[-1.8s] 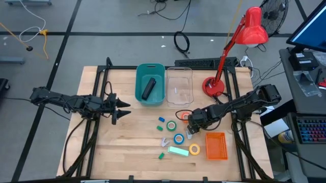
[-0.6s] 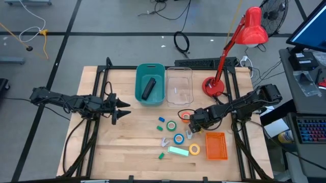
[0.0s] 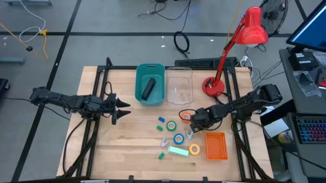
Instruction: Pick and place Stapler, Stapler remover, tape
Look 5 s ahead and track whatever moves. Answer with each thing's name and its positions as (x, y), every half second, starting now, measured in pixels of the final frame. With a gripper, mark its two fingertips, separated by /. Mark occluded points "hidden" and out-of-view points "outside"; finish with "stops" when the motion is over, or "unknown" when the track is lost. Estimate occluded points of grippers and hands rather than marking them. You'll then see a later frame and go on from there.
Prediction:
small yellow block: (202, 131) (202, 131) (202, 131) (202, 131) hidden hidden hidden hidden hidden (177, 107) (170, 106)
robot's left gripper: (131, 106)/(131, 112) (131, 106)/(131, 112) (131, 106)/(131, 112) (131, 105)/(131, 112) (130, 105)/(131, 111) (131, 105)/(131, 111) (131, 105)/(131, 111) (131, 105)/(131, 111) (131, 104)/(131, 110) (133, 101)/(132, 107) (142, 103)/(142, 109)
robot's right gripper: (200, 127)/(202, 126) (199, 127)/(202, 126) (198, 124)/(203, 122) (201, 129)/(206, 127) (201, 131)/(205, 129) (200, 132)/(205, 130) (202, 129)/(204, 128) (198, 125)/(199, 124) (196, 120)/(198, 119) (180, 111)/(181, 111) (168, 107)/(168, 107)

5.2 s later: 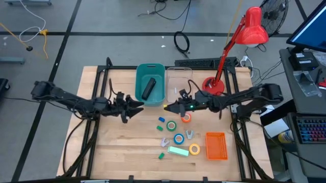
small yellow block: (166, 106) (163, 109) (161, 111) stops
robot's left gripper: (145, 104)/(144, 109) (153, 106)/(153, 111) (160, 109)/(161, 116) (160, 110)/(161, 116) (161, 110)/(162, 116) (164, 110)/(165, 116) (165, 110)/(166, 116) (165, 111)/(166, 114) stops
robot's right gripper: (164, 108)/(164, 108) (159, 112)/(159, 111) (160, 115)/(160, 114) stops

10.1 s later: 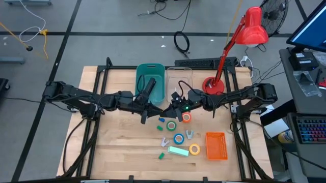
small yellow block: hidden hidden hidden hidden hidden (161, 105) (155, 93) (154, 84) hidden hidden hidden
robot's left gripper: (163, 111)/(163, 112) (163, 111)/(163, 112) (163, 109)/(163, 110) (163, 106)/(163, 107) (163, 103)/(163, 104) (162, 101)/(162, 102) (156, 89)/(157, 90) (154, 79)/(155, 79) (158, 80)/(159, 81) (158, 84)/(159, 84) (158, 87)/(159, 87)
robot's right gripper: (160, 114)/(160, 114) (160, 115)/(160, 114) (160, 112)/(160, 111) (160, 111)/(160, 109) (160, 107)/(160, 105) (162, 106)/(161, 105) (164, 108)/(164, 106) (165, 109)/(164, 107) (167, 107)/(165, 105) (178, 99)/(176, 97) (196, 93)/(195, 89)

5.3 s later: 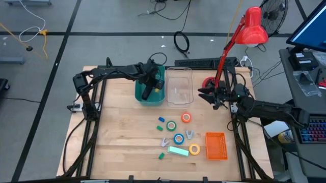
robot's left gripper: (158, 86)/(159, 87) (159, 88)/(160, 89) (159, 87)/(160, 87) (157, 89)/(159, 90) (158, 90)/(160, 91) (159, 90)/(161, 91) (158, 90)/(160, 91) (158, 90)/(160, 91) (155, 87)/(162, 89) (156, 82)/(162, 89) (156, 103)/(159, 112)

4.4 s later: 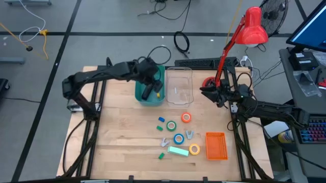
robot's left gripper: (155, 79)/(162, 85) (157, 100)/(160, 109) (157, 109)/(157, 120) (161, 114)/(159, 124) (164, 115)/(162, 125) (165, 114)/(163, 124) (164, 120)/(162, 130) (166, 116)/(164, 126) (164, 116)/(162, 126) (164, 120)/(164, 122) (163, 118)/(162, 121)

